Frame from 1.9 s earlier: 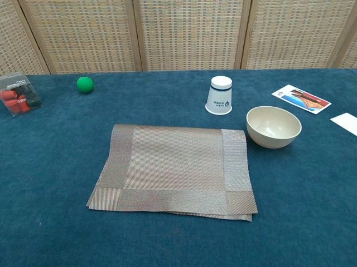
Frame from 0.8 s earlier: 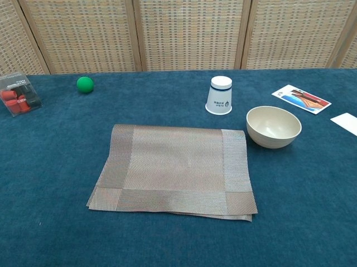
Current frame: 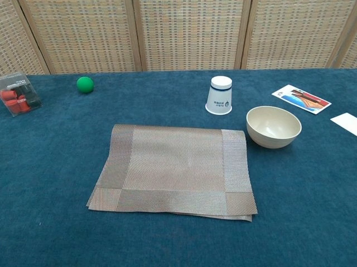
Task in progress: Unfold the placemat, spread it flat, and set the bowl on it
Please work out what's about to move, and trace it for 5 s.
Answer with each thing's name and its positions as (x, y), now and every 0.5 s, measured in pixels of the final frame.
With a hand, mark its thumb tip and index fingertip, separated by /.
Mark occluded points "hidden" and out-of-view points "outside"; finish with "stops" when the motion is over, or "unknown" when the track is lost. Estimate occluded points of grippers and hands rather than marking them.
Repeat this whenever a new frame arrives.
beige woven placemat: (176, 170) (176, 170) (176, 170) (176, 170) (176, 170) (176, 170) (176, 170) (176, 169) (174, 167) (171, 156) (169, 137)
left robot hand: outside (60, 189)/(98, 131) (73, 207)/(116, 153) (80, 212)/(123, 162) (88, 211)/(126, 170) (97, 202)/(118, 180) (101, 194)/(108, 189) (103, 182)/(105, 180) (110, 134)/(112, 131) (114, 74)/(116, 71) (112, 56)/(113, 53)

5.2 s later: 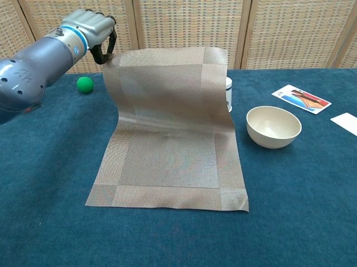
beige woven placemat: (168, 132) (171, 145) stops
cream bowl: (273, 127) (273, 127) (273, 127) (273, 127) (273, 127) (273, 127) (273, 127) (273, 127) (274, 126) (279, 121) (303, 105)
left robot hand: (110, 57)/(109, 55) (100, 66)/(112, 31) (76, 73)/(91, 25) outside outside outside outside outside outside outside outside
right robot hand: outside outside outside outside outside (340, 148)/(321, 110) (319, 159)/(301, 125) (300, 154)/(289, 131) (288, 150)/(284, 136) (286, 140)/(288, 132) (308, 124)/(311, 117)

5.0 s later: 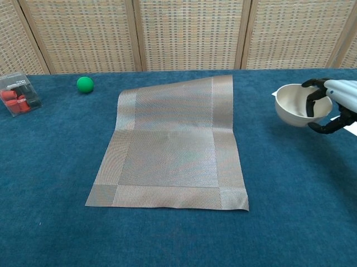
cream bowl: (303, 105) (341, 103) (354, 112) stops
right robot hand: (308, 124)/(311, 117) (346, 120)/(347, 112) (356, 131)/(356, 115) (350, 135)/(340, 96) (323, 149)/(297, 88) (285, 178)/(255, 112) (255, 203)/(224, 138) (248, 212)/(221, 150) (241, 211)/(219, 154) (236, 200)/(218, 154) (237, 190)/(224, 162)

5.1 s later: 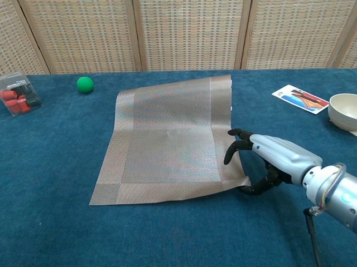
beige woven placemat: (171, 142) (171, 142) (172, 141) (184, 148) (222, 166) (255, 174) (268, 173) (273, 169) (272, 168) (274, 169) (275, 172)
right robot hand: (237, 187)/(225, 164) (237, 184)/(238, 175) (240, 181)/(244, 176) (263, 181)/(266, 175) (320, 191)/(325, 185) outside outside (356, 137)/(356, 129) (355, 123)/(356, 114) (356, 120)/(356, 100) outside

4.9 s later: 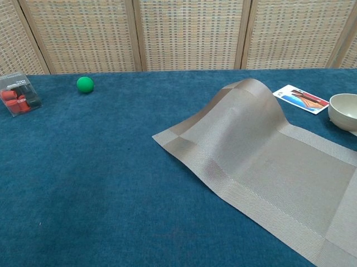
left robot hand: outside outside (28, 119)/(51, 59) (101, 127)/(127, 77) (136, 136)/(163, 90) (148, 141)/(177, 98) (157, 139)/(184, 102) (167, 137)/(184, 115) (168, 138)/(176, 128) (166, 138)/(167, 135) (166, 135)/(168, 133)

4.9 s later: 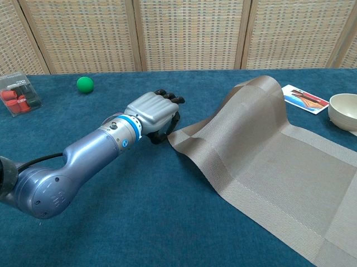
beige woven placemat: (280, 170) (272, 168) (250, 165) (229, 167) (215, 173) (211, 180) (206, 189) (202, 197) (200, 201) stops
white paper cup with blue stripe: hidden hidden hidden (224, 95) (230, 99) (235, 95) stops
left robot hand: (166, 136)/(168, 134) (156, 126)/(158, 125) (129, 124)/(131, 122) (98, 138)/(101, 136) (77, 164)/(79, 161) (65, 180)/(67, 177) (57, 209)/(60, 207) (42, 236)/(66, 213) (18, 251)/(94, 175) (0, 153)/(25, 83) outside

